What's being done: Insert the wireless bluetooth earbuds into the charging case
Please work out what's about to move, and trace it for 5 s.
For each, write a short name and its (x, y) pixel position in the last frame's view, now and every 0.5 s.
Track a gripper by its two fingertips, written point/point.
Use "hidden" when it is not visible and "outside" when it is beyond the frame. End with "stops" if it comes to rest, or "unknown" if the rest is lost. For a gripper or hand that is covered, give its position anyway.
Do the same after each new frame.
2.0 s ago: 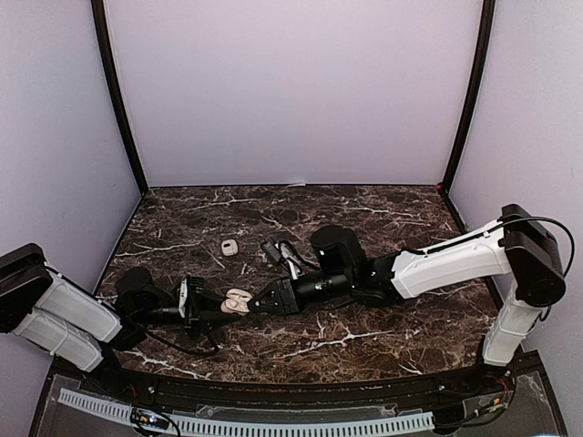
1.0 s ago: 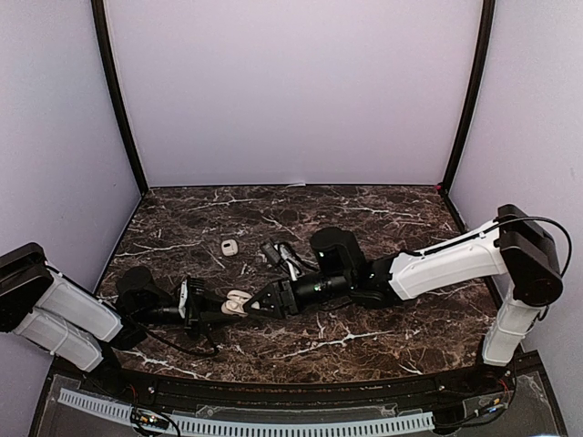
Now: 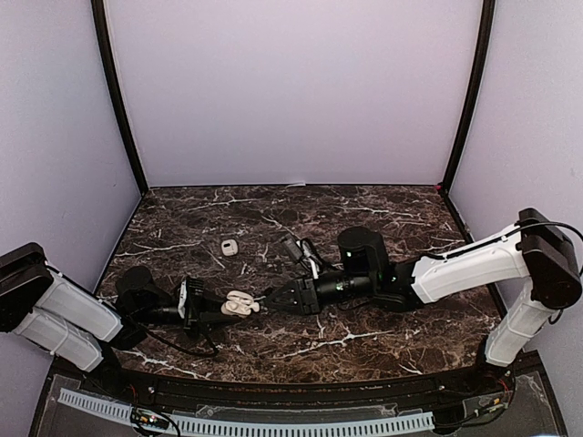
white charging case: (238, 303) (238, 304) (238, 305) (240, 305) (242, 309) (244, 313) (244, 315) (244, 315) (243, 316) (243, 314) (243, 310)
white earbud: (254, 307) (252, 309) (250, 311) (251, 311) (253, 316) (255, 321) (255, 323) (255, 324) (255, 324) (253, 323) hidden
left gripper: (235, 302)/(235, 317) (235, 303)/(235, 318) (235, 304)/(235, 319) (236, 305)/(236, 319) (239, 309)/(238, 324) (241, 313)/(241, 328) (241, 315)/(241, 329) (241, 315)/(241, 330) (240, 315)/(241, 330) (240, 313)/(241, 329) (240, 310)/(239, 326)
right gripper: (263, 300)/(264, 305) (256, 302)/(258, 308) (254, 305)/(255, 310) (271, 290)/(272, 305) (275, 308)/(276, 319) (266, 324)/(268, 329) (261, 322)/(264, 329) (258, 319)/(263, 330) (254, 317)/(261, 330) (253, 318)/(260, 328) (251, 312)/(255, 323)

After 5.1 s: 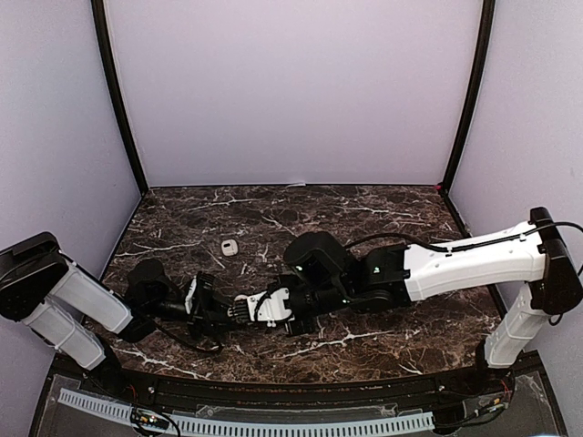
white charging case: (242, 309) (240, 310) (237, 310) (235, 312) (246, 300) (238, 276) (215, 264) (208, 262) stops
left gripper: (240, 310)/(239, 325) (237, 310)/(237, 323) (234, 310)/(234, 323) (231, 310)/(231, 326) (243, 298)/(244, 313) (239, 274)/(238, 286) (219, 262)/(217, 273) (213, 257)/(209, 270) (210, 251)/(200, 268) (225, 261)/(215, 274) (232, 267)/(224, 275)
right gripper: (251, 310)/(254, 321) (241, 308)/(246, 316) (236, 311)/(241, 318) (244, 302)/(247, 307) (255, 300)/(257, 305) (291, 274)/(294, 280) (339, 245)/(343, 254) (358, 245)/(363, 259) (373, 247)/(377, 266) (378, 270)/(385, 289) (381, 280)/(391, 297)

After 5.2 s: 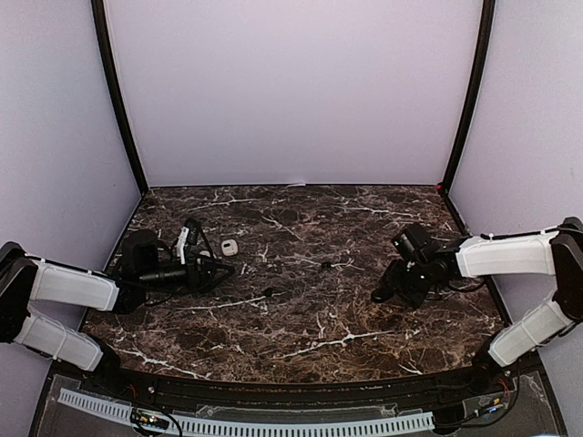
black charging case: (383, 293) (368, 289) (350, 285) (320, 296) (297, 304) (297, 304) (297, 304) (299, 302) (302, 298) (291, 304) (284, 308)
left gripper: (234, 269)/(228, 275) (235, 269)/(229, 275) (237, 270)/(231, 276) (262, 276)/(256, 283) (278, 281)/(274, 288) (267, 275)/(262, 286) (257, 264)/(245, 281) (260, 268)/(250, 283) (273, 284)/(269, 293) (280, 293)/(274, 301) (280, 298)/(274, 307)
right gripper: (382, 283)/(393, 300) (365, 283)/(376, 295) (346, 281)/(357, 289) (329, 281)/(338, 291) (309, 285)/(318, 298) (287, 301)/(301, 314) (286, 305)/(305, 312) (291, 303)/(306, 310) (297, 293)/(303, 306) (289, 298)/(292, 312) (284, 301)/(286, 315)

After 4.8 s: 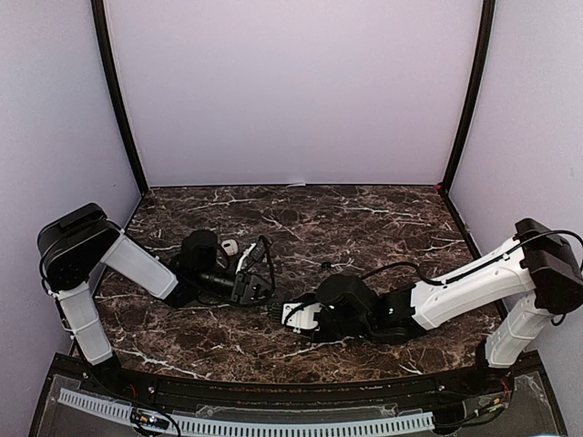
black charging case: (284, 309) (283, 306) (282, 304) (283, 294) (288, 254) (289, 229) (287, 220) (283, 220) (281, 224) (286, 263) (288, 291)
left gripper: (278, 297)/(272, 306) (283, 299)/(277, 308) (285, 300)/(280, 309) (285, 287)/(283, 299) (284, 247)/(282, 258) (281, 224)/(280, 233) (277, 218)/(277, 227) (272, 217)/(272, 226) (268, 219)/(268, 229) (253, 229)/(253, 243) (253, 259)/(253, 287)
right gripper: (284, 302)/(287, 316) (283, 300)/(286, 315) (301, 285)/(298, 326) (304, 294)/(326, 323) (325, 273)/(316, 290) (313, 242)/(309, 250) (294, 224)/(289, 230) (287, 225)/(282, 231) (283, 226)/(279, 234) (289, 261)/(288, 271) (289, 286)/(290, 298)

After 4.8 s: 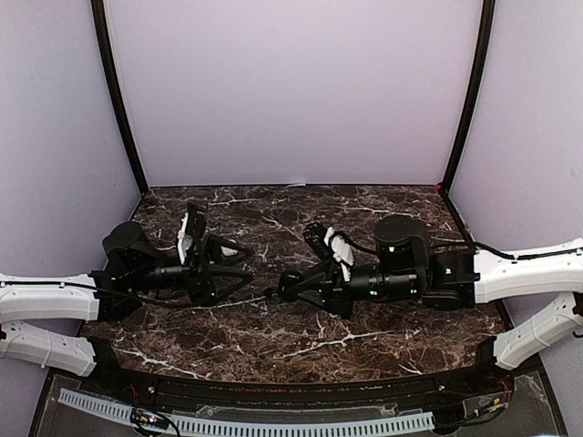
black charging case: (290, 285) (285, 298) (281, 310) (270, 318) (263, 320) (261, 320) (263, 322) (257, 313) (250, 308) stops
left gripper: (252, 251)/(252, 278) (254, 268)/(253, 298) (255, 285)/(254, 319) (256, 298)/(255, 335) (257, 307)/(256, 335) (261, 313)/(260, 329) (264, 316)/(262, 329) (257, 306)/(254, 319) (249, 301)/(246, 313) (247, 302)/(244, 312) (245, 300)/(242, 311)
right gripper: (291, 280)/(292, 292) (286, 292)/(287, 305) (280, 304)/(282, 318) (269, 312)/(271, 325) (262, 314)/(265, 328) (262, 314)/(265, 328) (272, 306)/(276, 324) (295, 289)/(295, 305) (288, 295)/(284, 314) (264, 304)/(261, 321) (251, 303)/(249, 317)

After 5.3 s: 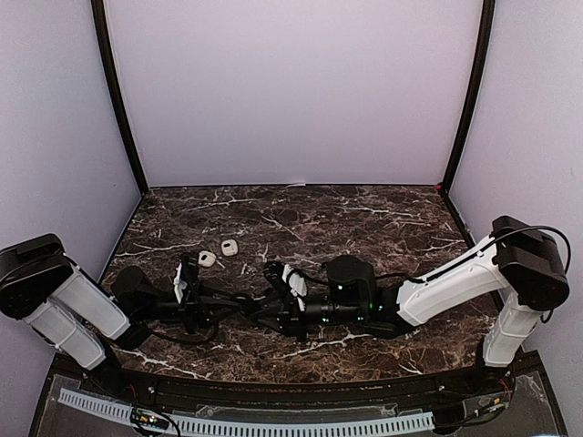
black charging case: (247, 306) (253, 309) (271, 305) (263, 303) (258, 307) stops
left gripper: (243, 298)/(240, 310) (242, 299)/(240, 315) (248, 301)/(245, 326) (252, 299)/(251, 323) (255, 302)/(254, 320) (257, 304)/(255, 317) stops
right gripper: (250, 303)/(249, 317) (256, 304)/(256, 319) (271, 298)/(272, 312) (265, 297)/(266, 311) (261, 300)/(262, 314) (260, 301)/(261, 316) (261, 300)/(263, 315) (268, 287)/(272, 297) (286, 270)/(280, 285) (284, 274)/(277, 298) (273, 283)/(266, 307)

